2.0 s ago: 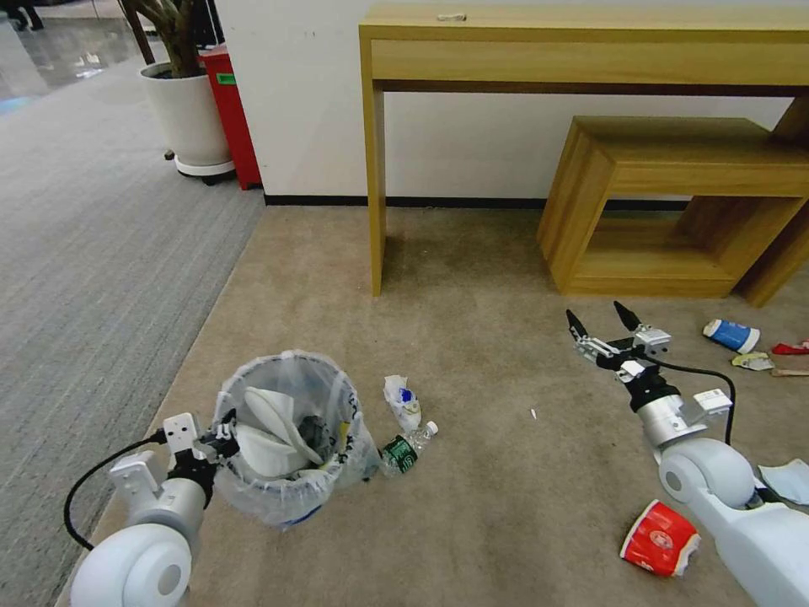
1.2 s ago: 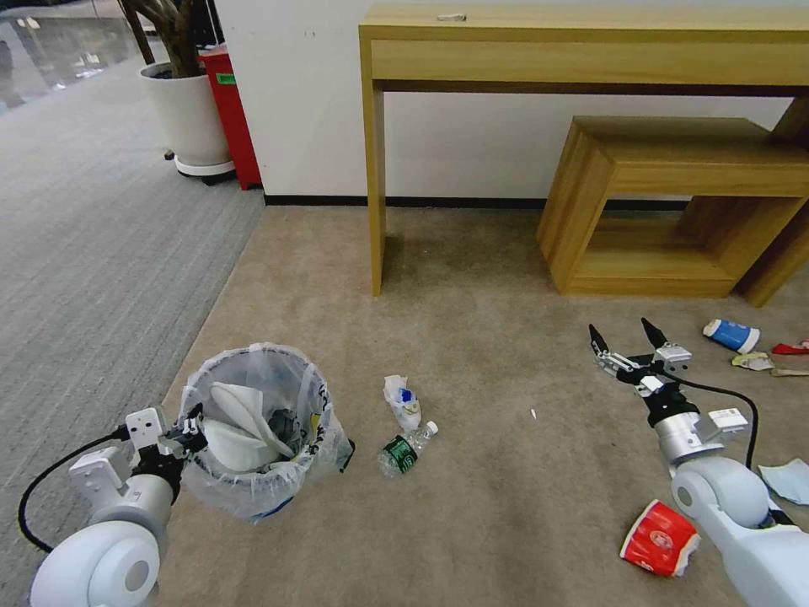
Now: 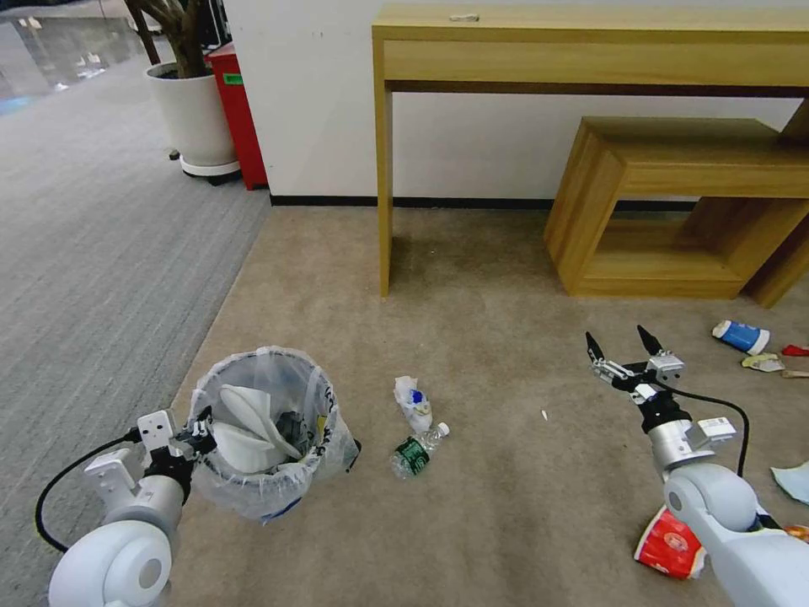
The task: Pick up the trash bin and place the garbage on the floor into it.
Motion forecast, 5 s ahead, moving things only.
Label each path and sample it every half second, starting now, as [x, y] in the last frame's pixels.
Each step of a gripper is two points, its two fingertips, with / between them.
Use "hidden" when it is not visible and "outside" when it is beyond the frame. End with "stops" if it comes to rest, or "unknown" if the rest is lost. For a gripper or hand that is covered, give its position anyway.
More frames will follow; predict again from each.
robot's right gripper: [640, 329]/[588, 335] [638, 329]/[589, 336] [638, 330]/[590, 337] [639, 335]/[589, 342] [660, 346]/[607, 349] [694, 408]/[638, 400] [703, 438]/[644, 428] [699, 424]/[639, 415] [692, 419]/[632, 411] [713, 439]/[649, 429] [715, 460]/[650, 447]

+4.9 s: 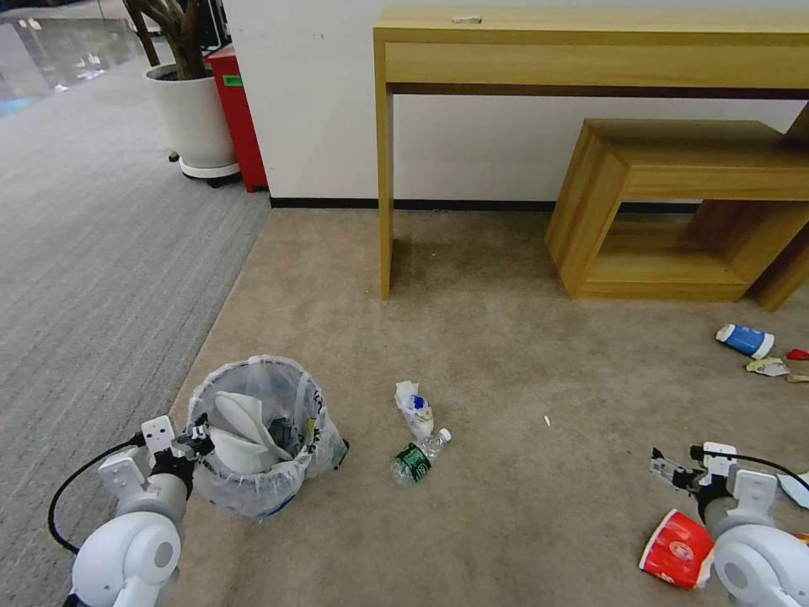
red paper cup: [680, 550] [680, 550] [680, 550] [680, 550] [680, 550] [680, 550] [680, 550] [679, 550] [679, 550] [673, 542] [664, 528]
robot's right gripper: [720, 463]/[655, 449] [711, 466]/[646, 453] [718, 503]/[651, 487] [735, 542]/[664, 519] [744, 564]/[673, 535] [721, 555]/[658, 527] [727, 560]/[667, 533] [719, 562]/[669, 539] [710, 564]/[668, 544] [699, 550]/[681, 542] [686, 536]/[686, 536]

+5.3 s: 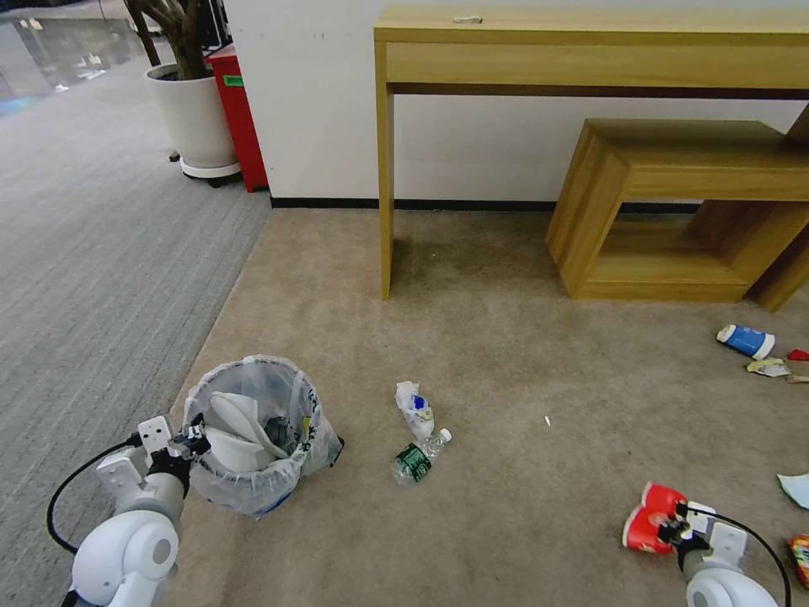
trash bin with plastic liner: [260, 435] [268, 437] [275, 438] [287, 436] [295, 420] [307, 403] [316, 405] [320, 404] stops
red paper cup: [659, 520] [618, 426] [578, 332] [529, 309] [492, 312] [465, 322] [408, 331] [354, 353] [302, 378] [302, 388] [305, 390]
robot's left gripper: [201, 419]/[202, 419] [207, 419]/[208, 419] [216, 420]/[217, 420] [228, 421]/[229, 421] [236, 397]/[238, 397] [247, 374]/[248, 374] [264, 373]/[266, 373] [275, 375]/[276, 375] [275, 368]/[277, 368] stops
robot's right gripper: [667, 508]/[667, 508] [636, 407]/[636, 407] [597, 321]/[597, 321] [539, 305]/[539, 305] [502, 306]/[502, 306] [482, 316]/[482, 316] [420, 323]/[420, 323] [367, 334]/[367, 335] [320, 365]/[320, 366] [314, 383]/[314, 383] [323, 376]/[323, 377]

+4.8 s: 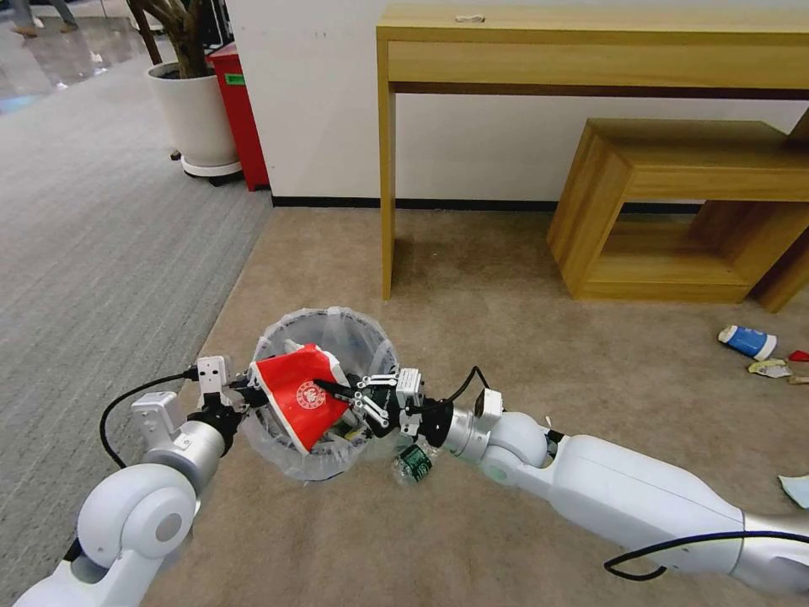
trash bin with plastic liner: [321, 395] [324, 400] [326, 401] [329, 402] [331, 403] [334, 403] [336, 405] [324, 408] [293, 411] [275, 409] [264, 408]
red paper cup: [302, 395] [309, 387] [317, 382] [332, 392] [347, 401] [362, 411] [367, 407] [354, 410] [323, 409] [307, 406] [297, 403]
robot's left gripper: [272, 361]/[274, 361] [273, 362]/[274, 362] [273, 361]/[274, 361] [275, 362]/[277, 362] [277, 363]/[278, 363] [280, 363]/[281, 363] [281, 368]/[282, 368] [268, 371]/[269, 371] [234, 381]/[235, 381] [209, 383]/[210, 382] [203, 381]/[205, 381]
robot's right gripper: [320, 381]/[320, 382] [330, 372]/[330, 373] [335, 368]/[335, 368] [339, 368]/[339, 368] [338, 347]/[328, 373] [338, 336]/[331, 355] [352, 316]/[345, 333] [407, 253]/[393, 271] [514, 253]/[479, 270] [562, 262]/[517, 277] [584, 274]/[534, 289]

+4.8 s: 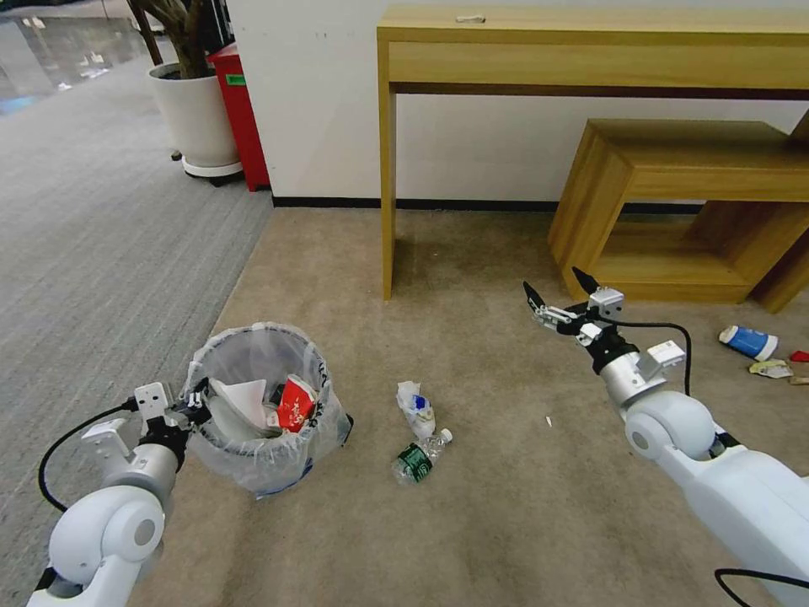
trash bin with plastic liner: [264, 408] [264, 407] [266, 407] [268, 407] [271, 406] [271, 406] [273, 408] [274, 412] [280, 415] [285, 418] [287, 420]
red paper cup: [297, 403] [296, 402] [297, 402] [299, 402] [301, 402] [301, 402] [302, 403] [305, 406] [309, 409] [314, 413] [315, 414]
robot's left gripper: [206, 383]/[207, 382] [202, 382]/[203, 382] [203, 383]/[204, 383] [206, 383]/[207, 382] [207, 382]/[209, 381] [208, 382]/[209, 381] [211, 384]/[212, 384] [213, 387]/[214, 387] [219, 390]/[220, 390] [225, 395]/[227, 394] [228, 396]/[229, 395]
robot's right gripper: [575, 269]/[526, 284] [591, 281]/[541, 298] [589, 285]/[538, 302] [583, 287]/[534, 304] [579, 287]/[534, 304] [574, 290]/[532, 305] [550, 292]/[507, 320] [484, 330]/[461, 384] [471, 378]/[466, 442] [475, 395]/[469, 455] [469, 412]/[465, 471]

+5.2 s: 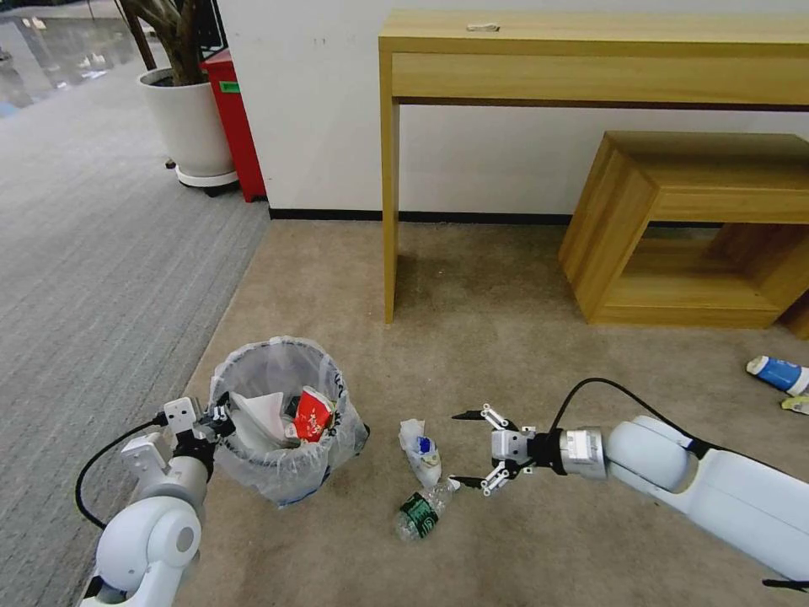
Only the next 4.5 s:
robot's right gripper: [455, 419]/[453, 479] [430, 436]/[438, 497] [433, 446]/[449, 504] [431, 447]/[451, 500] [425, 451]/[447, 503] [431, 457]/[452, 508] [441, 456]/[459, 508] [443, 473]/[461, 523] [448, 486]/[465, 534] [456, 493]/[471, 540]

